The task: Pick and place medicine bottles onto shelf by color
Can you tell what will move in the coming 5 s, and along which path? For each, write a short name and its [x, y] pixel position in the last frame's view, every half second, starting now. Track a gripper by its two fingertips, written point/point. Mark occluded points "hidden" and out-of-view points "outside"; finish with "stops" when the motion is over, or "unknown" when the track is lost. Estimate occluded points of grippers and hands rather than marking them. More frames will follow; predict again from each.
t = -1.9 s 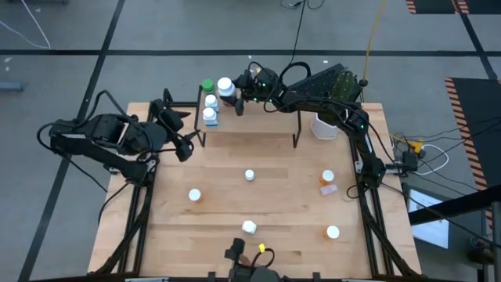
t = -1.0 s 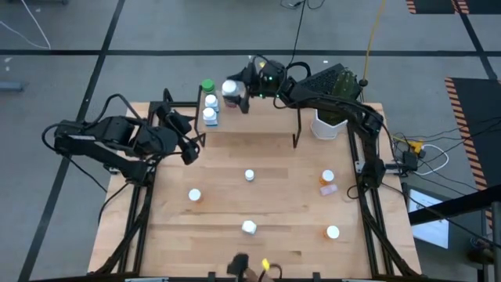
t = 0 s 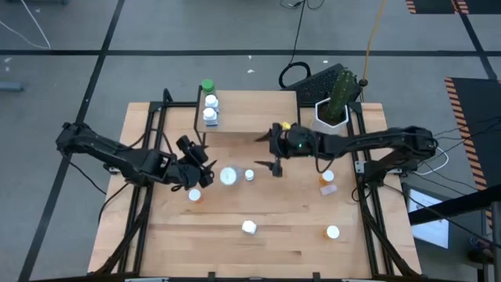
large white bottle with purple label: [231, 175] [236, 168] [237, 166] [237, 168] [238, 172] [238, 175] [244, 186] [254, 209] [254, 208] [251, 211] [248, 211]
robot's left gripper: [209, 145]/[217, 159] [215, 158]/[222, 171] [215, 159]/[223, 171] [214, 157]/[222, 169] [214, 157]/[222, 170] [215, 171]/[221, 183] [219, 185]/[223, 198] [229, 182]/[231, 193] [251, 186]/[252, 194] [254, 193]/[254, 202] [254, 192]/[253, 200]
robot's right gripper: [253, 159]/[254, 140] [250, 175]/[250, 156] [235, 171]/[236, 152] [236, 170]/[237, 152] [234, 172]/[235, 155] [234, 180]/[233, 167] [247, 202]/[242, 197] [260, 218]/[256, 223] [257, 214]/[253, 220] [255, 215]/[252, 222] [254, 217]/[252, 219]

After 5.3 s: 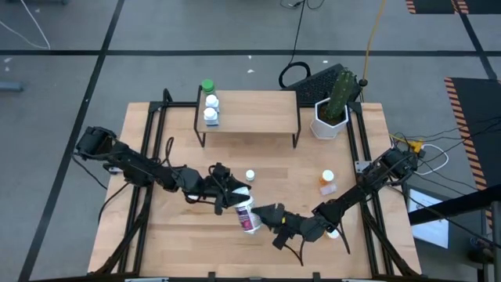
large white bottle with purple label: [247, 211] [242, 199] [238, 187] [236, 180] [235, 179] [239, 124] [232, 91] stops
robot's left gripper: [251, 187]/[250, 196] [241, 173]/[242, 186] [237, 162]/[242, 174] [238, 164]/[243, 177] [240, 167]/[243, 182] [213, 143]/[219, 169] [205, 129]/[214, 152] stops
robot's right gripper: [254, 218]/[253, 211] [261, 210]/[267, 186] [248, 195]/[249, 172] [232, 188]/[235, 167] [233, 186]/[232, 172] [237, 131]/[240, 115] [226, 88]/[230, 76] [227, 90]/[230, 78] [227, 89]/[231, 75] [231, 91]/[235, 74] [236, 112]/[238, 96]

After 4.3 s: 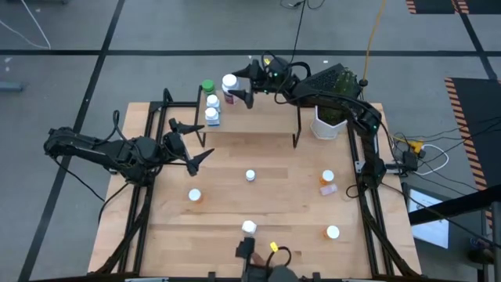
robot's right gripper: [228, 89]/[232, 73] [238, 99]/[240, 81] [226, 114]/[229, 100] [231, 106]/[234, 95] [225, 109]/[228, 98] [219, 103]/[219, 101] [218, 104]/[218, 103] [222, 114]/[222, 112] [214, 116]/[214, 115] [223, 127]/[223, 126] [247, 171]/[247, 163]

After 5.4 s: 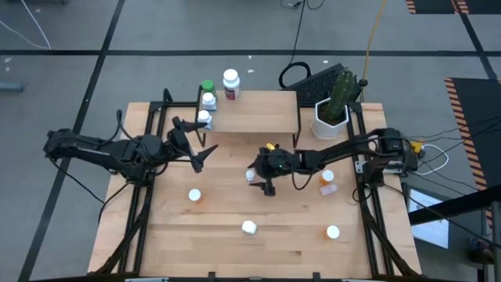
small white bottle: [250, 175] [249, 176] [242, 158] [231, 126] [233, 111] [233, 102] stops
robot's left gripper: [208, 123]/[219, 144] [211, 124]/[222, 145] [211, 123]/[222, 145] [210, 123]/[221, 144] [209, 119]/[221, 140] [209, 119]/[221, 140] [209, 120]/[221, 140] [209, 120]/[221, 140] [211, 125]/[222, 146] [225, 149]/[231, 170] [222, 171]/[226, 193]
robot's right gripper: [248, 183]/[247, 167] [246, 182]/[245, 171] [234, 170]/[234, 163] [229, 107]/[232, 99] [228, 100]/[230, 93] [228, 103]/[231, 96] [227, 103]/[230, 95] [229, 102]/[233, 89] [246, 155]/[247, 140] [250, 212]/[250, 195] [246, 242]/[247, 220]

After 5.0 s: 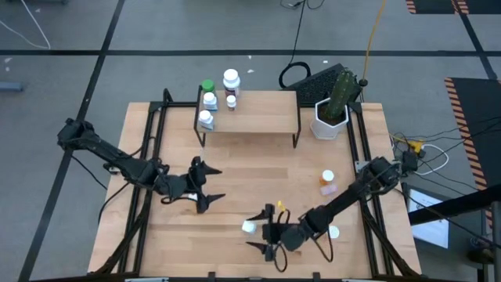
white bottle with blue label: [249, 227] [249, 227] [249, 224] [234, 177] [233, 147] [232, 118] stops
robot's left gripper: [222, 171]/[226, 193] [219, 183]/[223, 205] [215, 178]/[219, 200] [203, 155]/[210, 177] [201, 139]/[210, 160] [205, 127]/[214, 149] [196, 118]/[208, 138] [196, 134]/[203, 153] [188, 149]/[194, 163] stops
robot's right gripper: [246, 242]/[247, 220] [248, 237]/[252, 219] [246, 230]/[247, 220] [232, 182]/[232, 172] [229, 118]/[230, 109] [230, 119]/[231, 109] [230, 114]/[232, 98] [237, 135]/[238, 117] [209, 188]/[208, 170] [190, 202]/[188, 182] [193, 201]/[191, 187]

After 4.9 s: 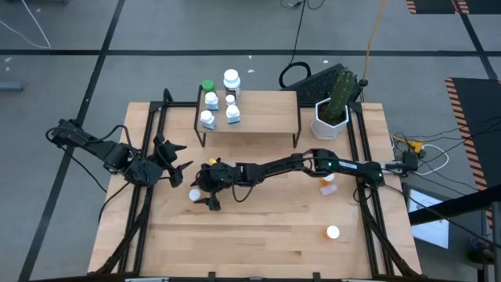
orange pill bottle with white cap: [196, 196] [197, 195] [216, 182] [254, 109] [254, 100] [254, 94] stops
robot's left gripper: [187, 147]/[193, 161] [188, 148]/[194, 161] [188, 150]/[194, 164] [188, 150]/[194, 164] [188, 149]/[194, 163] [189, 147]/[194, 161] [189, 148]/[195, 162] [203, 156]/[206, 171] [209, 151]/[212, 166] [215, 148]/[218, 164] [215, 148]/[218, 163]
robot's right gripper: [193, 202]/[191, 186] [195, 199]/[193, 189] [214, 186]/[211, 175] [249, 110]/[254, 100] [249, 93]/[254, 86] [248, 92]/[255, 81] [253, 98]/[260, 84] [281, 157]/[290, 143] [322, 171]/[332, 159] [324, 178]/[335, 168] [321, 181]/[330, 171]

